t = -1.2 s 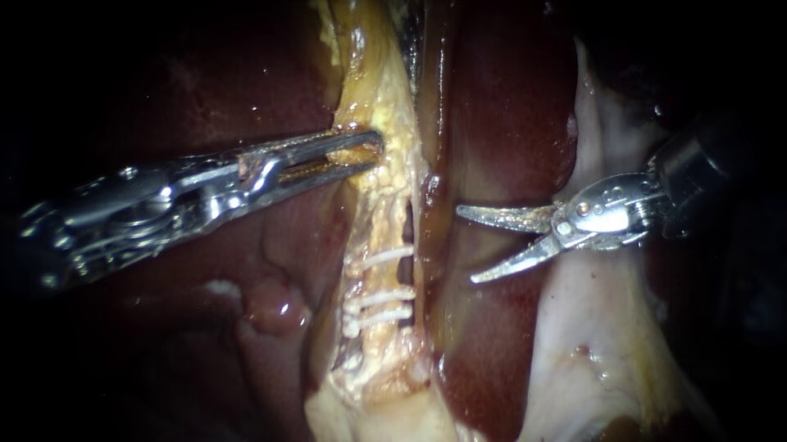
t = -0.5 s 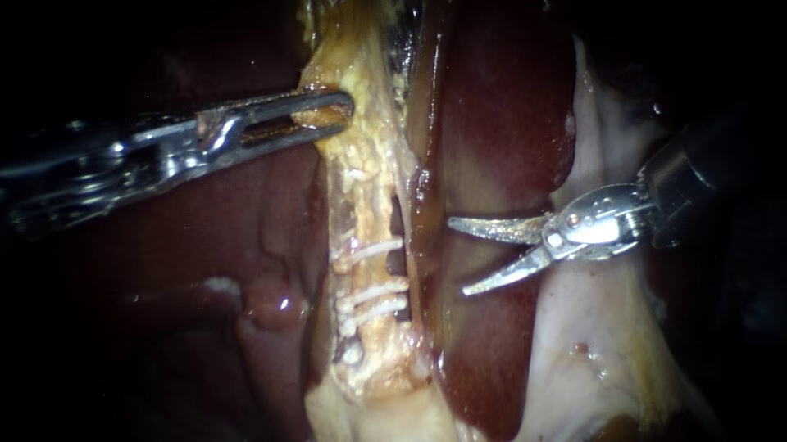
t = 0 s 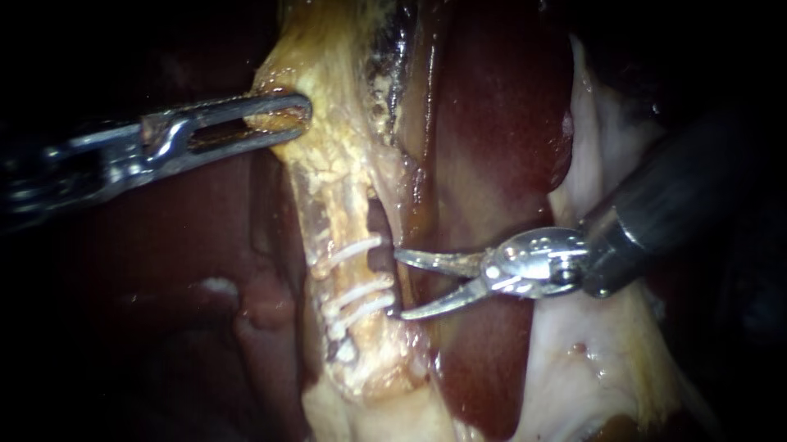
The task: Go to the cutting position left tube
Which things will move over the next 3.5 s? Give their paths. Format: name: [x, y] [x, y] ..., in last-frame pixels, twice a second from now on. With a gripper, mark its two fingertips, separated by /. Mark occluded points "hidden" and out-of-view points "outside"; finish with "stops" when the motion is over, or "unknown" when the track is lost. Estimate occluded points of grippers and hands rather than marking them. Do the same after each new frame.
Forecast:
tissue tube with white clips: [349, 270] [341, 275] [341, 277] [339, 279] [335, 279] [333, 278] [328, 277] [319, 276]
left gripper: [307, 102]/[304, 128] [298, 115]/[294, 141] [298, 115]/[295, 142] [299, 115]/[296, 142] [300, 112]/[296, 139] [299, 107]/[296, 134] stops
right gripper: [395, 254]/[401, 316] [370, 249]/[379, 306] [349, 257]/[356, 308] [335, 266]/[342, 315] [334, 280]/[342, 331] [335, 290]/[341, 343] [301, 290]/[320, 341] [260, 290]/[290, 333]

